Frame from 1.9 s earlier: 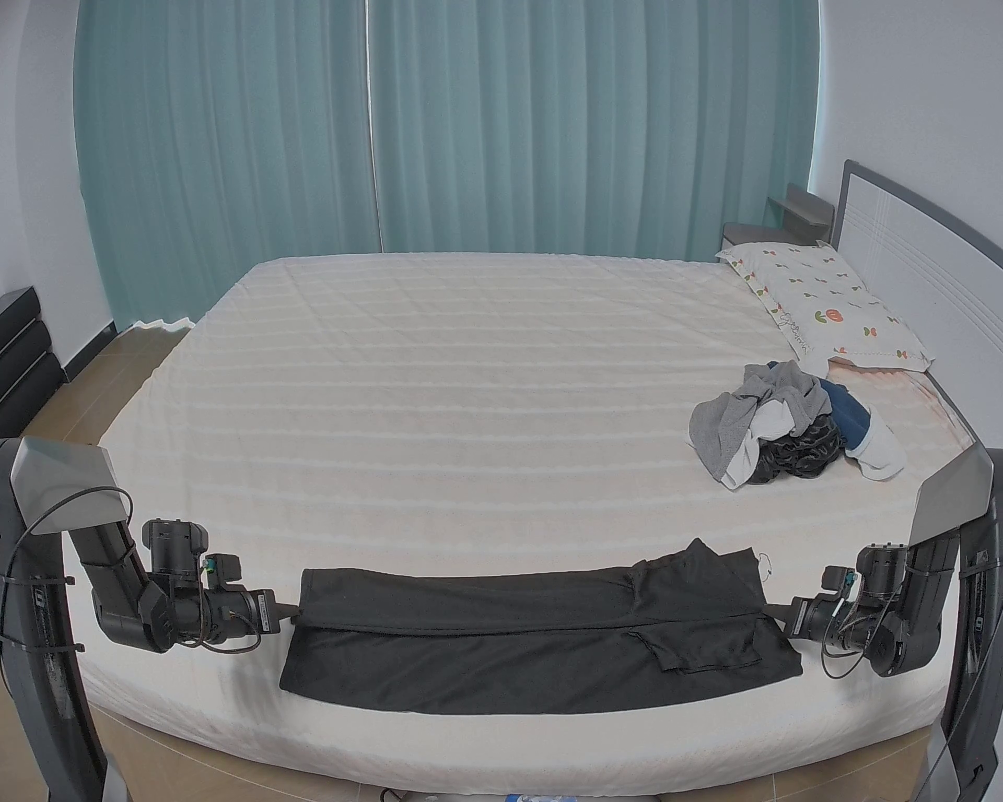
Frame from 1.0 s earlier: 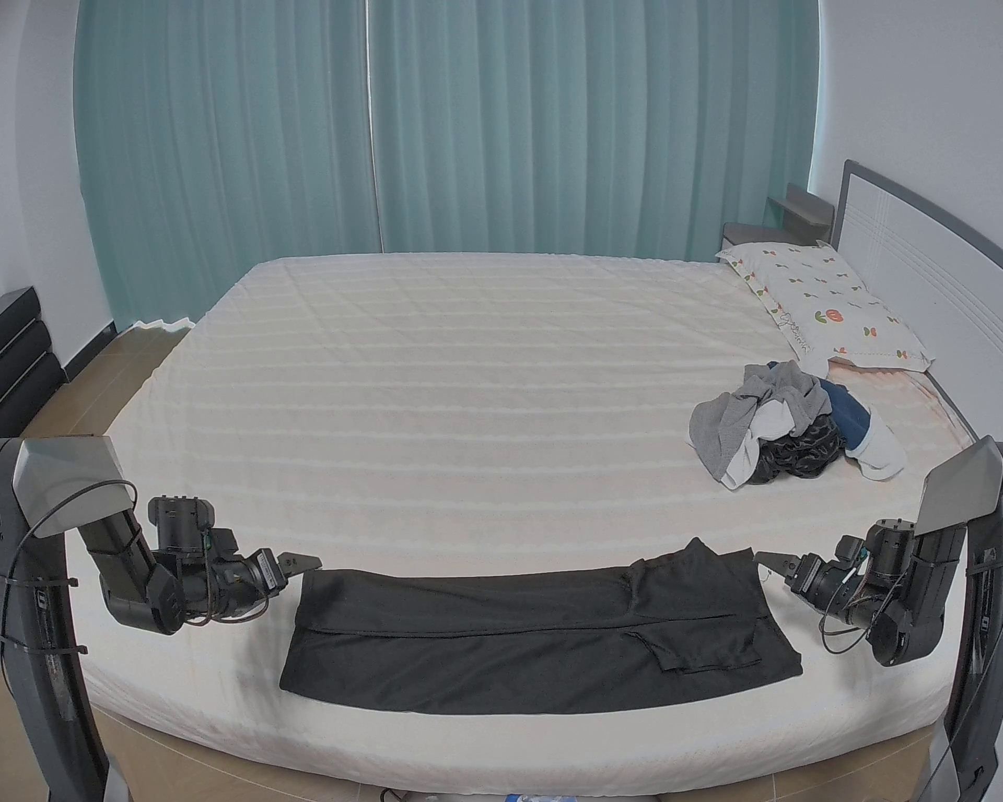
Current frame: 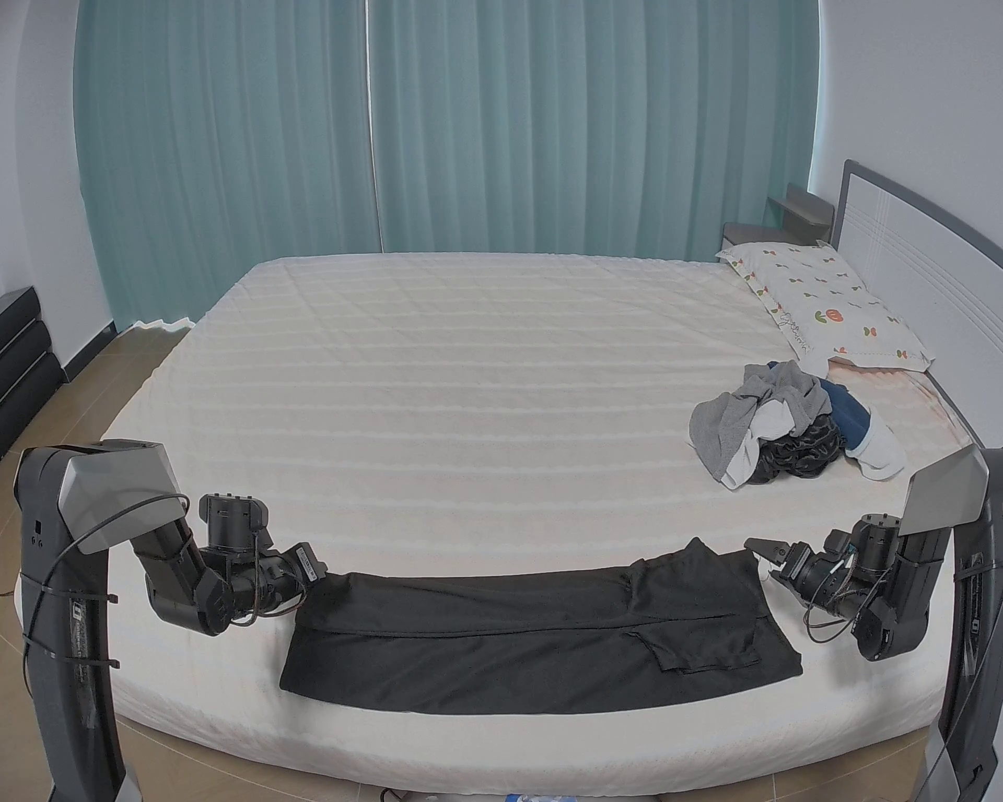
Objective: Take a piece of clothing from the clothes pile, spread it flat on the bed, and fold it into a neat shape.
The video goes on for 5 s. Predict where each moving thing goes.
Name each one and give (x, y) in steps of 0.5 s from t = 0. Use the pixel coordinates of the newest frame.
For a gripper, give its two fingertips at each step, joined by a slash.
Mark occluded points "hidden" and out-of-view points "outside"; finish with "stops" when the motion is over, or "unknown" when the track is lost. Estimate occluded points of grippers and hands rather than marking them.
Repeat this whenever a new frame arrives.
robot's left gripper: (317, 571)/(326, 566) (314, 566)/(316, 565) (313, 567)/(315, 566) (311, 568)/(313, 566) (287, 576)/(333, 546) (283, 555)/(319, 514) stops
robot's right gripper: (750, 538)/(775, 569) (737, 530)/(764, 560) (749, 549)/(751, 550) (755, 551)/(757, 552) (742, 518)/(774, 544) (705, 543)/(742, 559) (709, 563)/(730, 569) (735, 572)/(737, 572) (729, 574)/(747, 579) (709, 521)/(742, 542) (679, 526)/(712, 549)

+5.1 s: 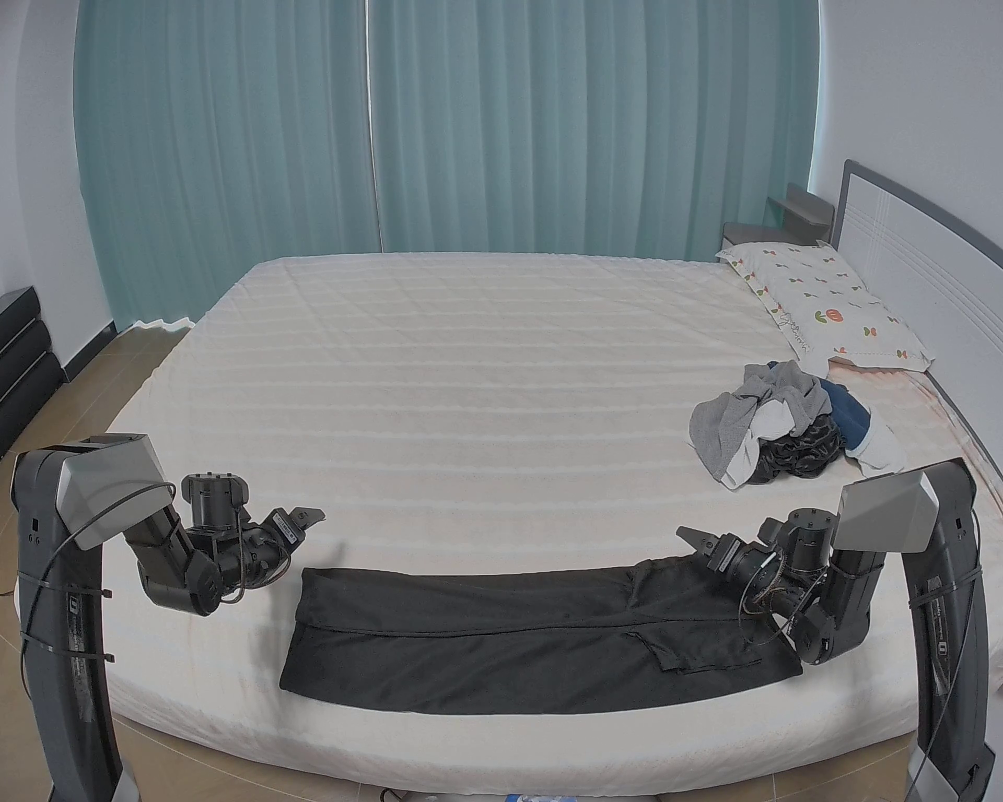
black trousers: (542, 636) (542, 636) (542, 628) (542, 616) stops
robot's left gripper: (284, 554)/(321, 514) (284, 552)/(321, 512) (283, 587)/(317, 539) (288, 595)/(325, 550) (297, 602)/(338, 565) (296, 605)/(299, 603) (283, 602)/(301, 589) (296, 600)/(341, 568) (305, 601)/(308, 600) (283, 609)/(329, 575) (281, 589)/(330, 560)
robot's right gripper: (685, 524)/(719, 548) (717, 519)/(745, 554) (727, 511)/(755, 549) (727, 557)/(752, 600) (725, 564)/(749, 608) (725, 567)/(749, 610) (724, 568)/(749, 611) (723, 568)/(748, 611) (722, 569)/(747, 613) (733, 560)/(756, 605) (755, 547)/(775, 593)

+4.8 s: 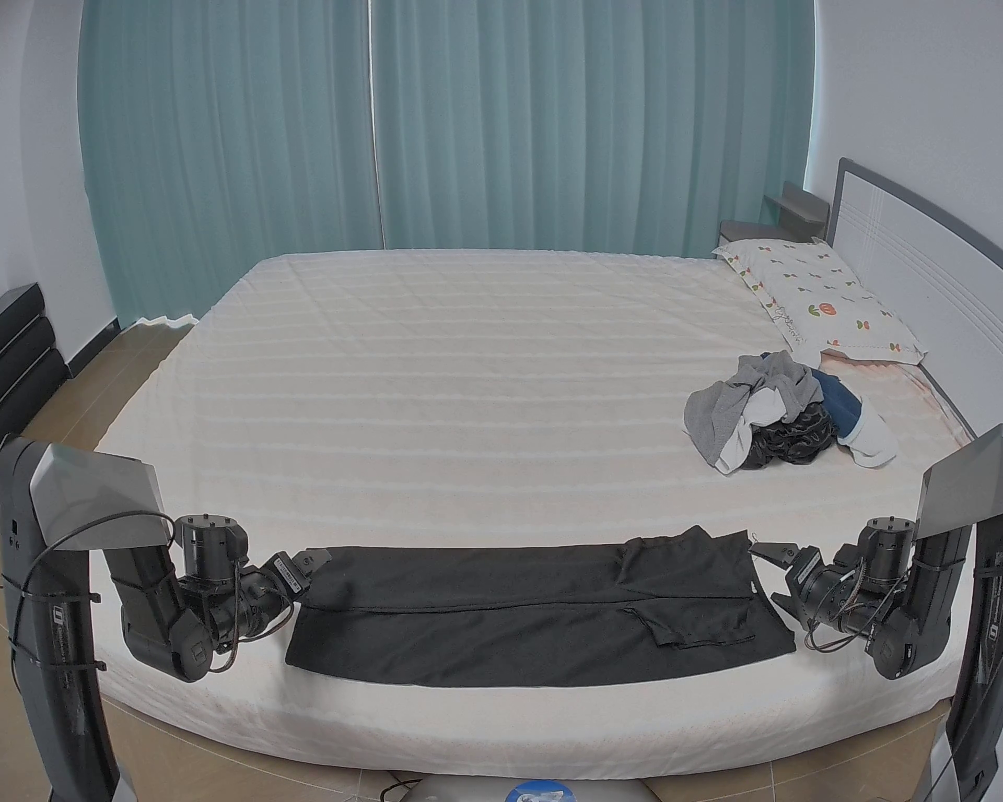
black trousers: (541, 611) (541, 611) (541, 611) (541, 611) (540, 611) (537, 610) (534, 603) (531, 597) (524, 593) (510, 591) (496, 589)
robot's left gripper: (283, 593)/(326, 555) (285, 583)/(339, 565) (298, 599)/(354, 588) (302, 602)/(355, 594) (322, 597)/(326, 596) (303, 580)/(308, 579) (293, 572)/(297, 570) (292, 573)/(296, 572) (306, 561)/(310, 559) (323, 556)/(327, 554) (341, 543)/(346, 540)
robot's right gripper: (755, 545)/(775, 591) (750, 554)/(772, 598) (744, 565)/(768, 606) (743, 566)/(768, 607) (743, 566)/(768, 607) (743, 566)/(768, 607) (767, 541)/(785, 588) (778, 531)/(794, 578) (773, 536)/(789, 582) stops

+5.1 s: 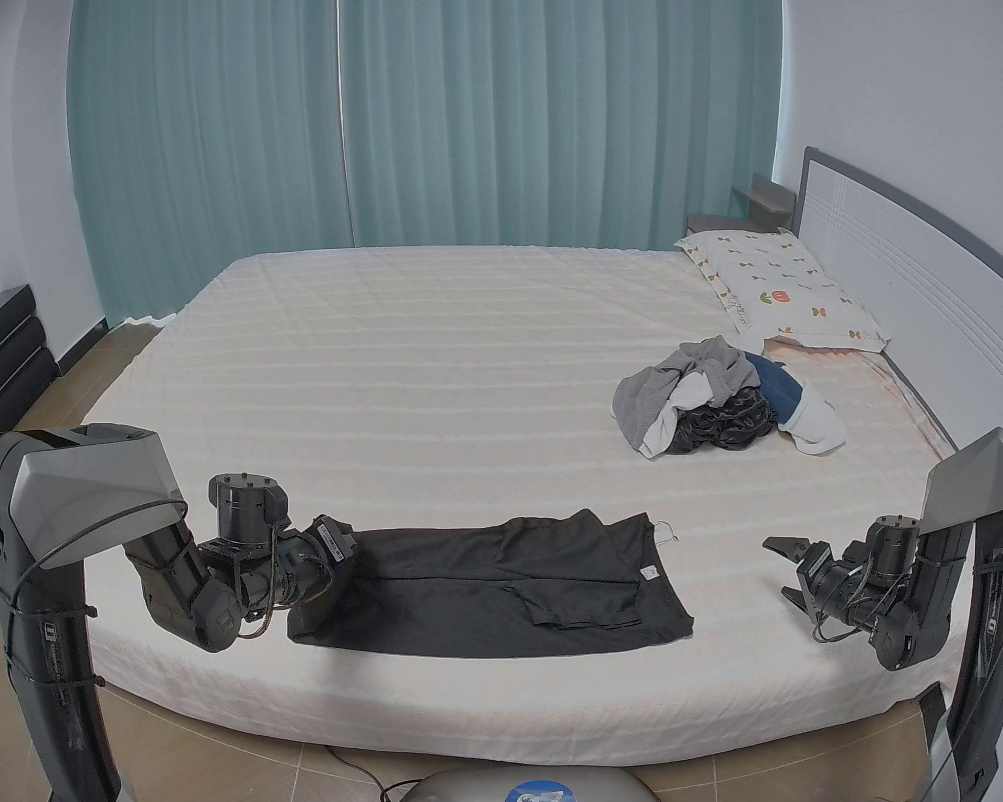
black trousers: (494, 589) (447, 589) (398, 589) (372, 592) (364, 596) (362, 597) (362, 597) (380, 597) (425, 598) (470, 598) (517, 609)
robot's left gripper: (346, 542)/(350, 539) (366, 541)/(370, 538) (385, 529)/(390, 526) (401, 530)/(404, 526) (410, 546)/(434, 523) (403, 562)/(447, 515) (338, 562)/(374, 510) stops
robot's right gripper: (770, 538)/(787, 584) (768, 540)/(786, 585) (766, 540)/(784, 585) (766, 541)/(784, 586) (766, 540)/(784, 585) (765, 542)/(784, 587) (764, 547)/(784, 590) (764, 547)/(784, 590) (764, 546)/(784, 589) (747, 544)/(771, 587) (727, 548)/(758, 587)

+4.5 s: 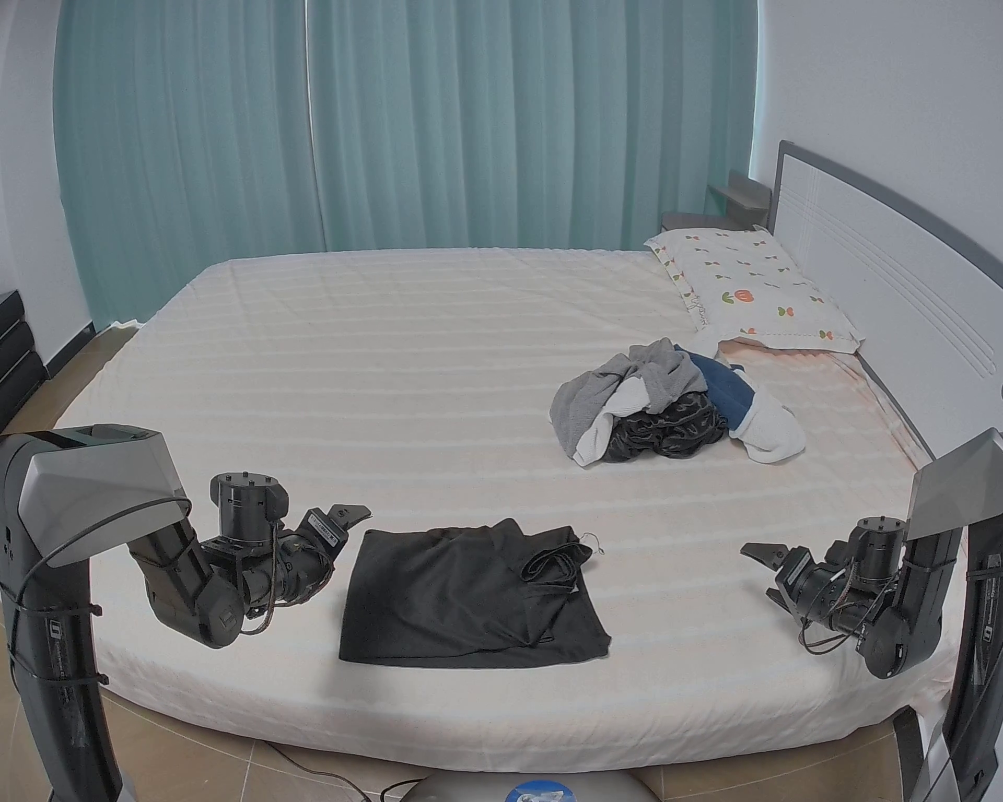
black trousers: (470, 598) (517, 609) (564, 619) (593, 629) stops
robot's left gripper: (332, 564)/(367, 512) (333, 566)/(368, 514) (335, 566)/(371, 514) (339, 574)/(375, 523) stops
robot's right gripper: (747, 544)/(771, 587) (727, 548)/(758, 587) (679, 577)/(733, 595) (659, 608)/(722, 608) (672, 626)/(739, 617) (732, 654)/(798, 642) (710, 584)/(769, 592) (637, 588)/(690, 612) (641, 593)/(653, 598) (678, 530)/(680, 532) (670, 514)/(705, 542)

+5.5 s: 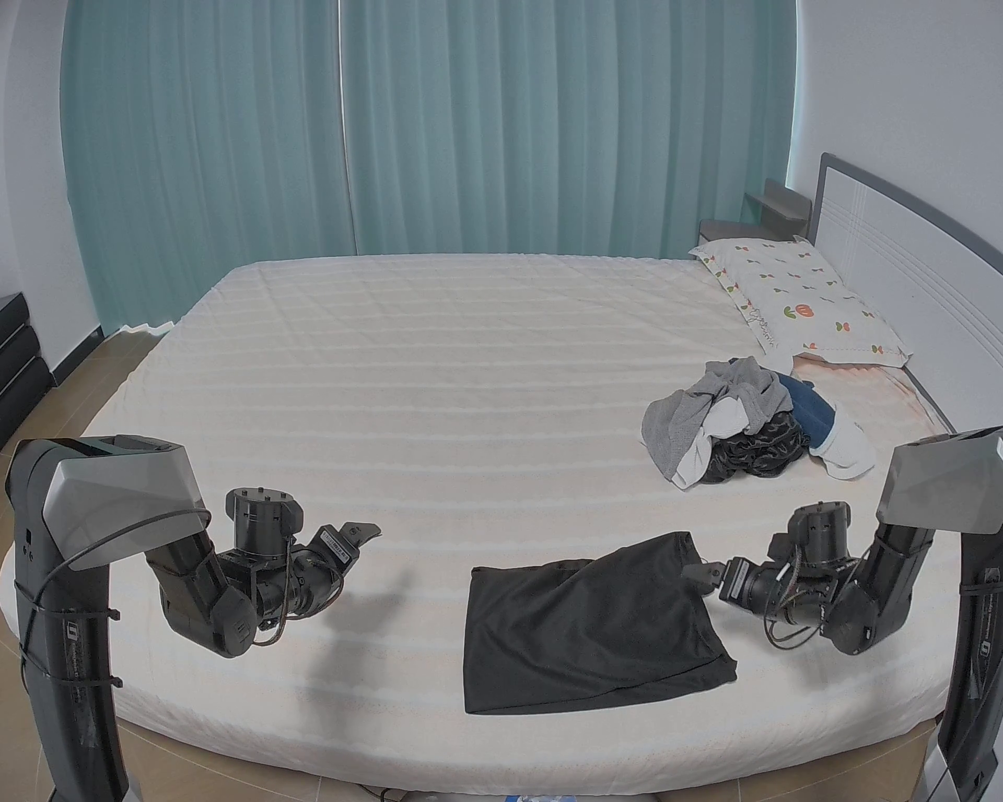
robot's right gripper: (687, 565)/(732, 588) (692, 628)/(721, 634) (725, 651)/(728, 651) (731, 657)/(738, 656) (709, 575)/(754, 587) (671, 528)/(711, 551) (690, 543)/(692, 544) (706, 536)/(708, 538) (695, 532)/(723, 555) (695, 601)/(735, 612) (695, 611)/(733, 620)

